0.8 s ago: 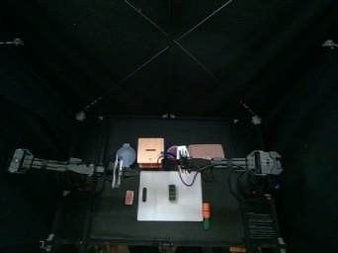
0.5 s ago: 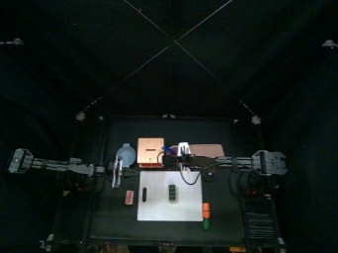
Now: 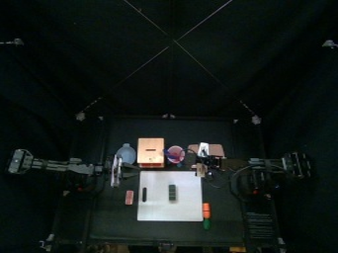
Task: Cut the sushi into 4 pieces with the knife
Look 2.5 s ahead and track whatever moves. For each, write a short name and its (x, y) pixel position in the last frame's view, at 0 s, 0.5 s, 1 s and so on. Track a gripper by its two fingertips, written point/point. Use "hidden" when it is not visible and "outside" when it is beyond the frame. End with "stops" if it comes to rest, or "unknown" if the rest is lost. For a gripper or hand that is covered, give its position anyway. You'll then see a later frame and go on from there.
red knife: (161, 167) (167, 170) stops
left gripper: (140, 168)/(139, 174) (142, 151)/(143, 166) (155, 159)/(156, 173) (159, 161)/(159, 175) (161, 163)/(162, 173) (162, 164)/(162, 172)

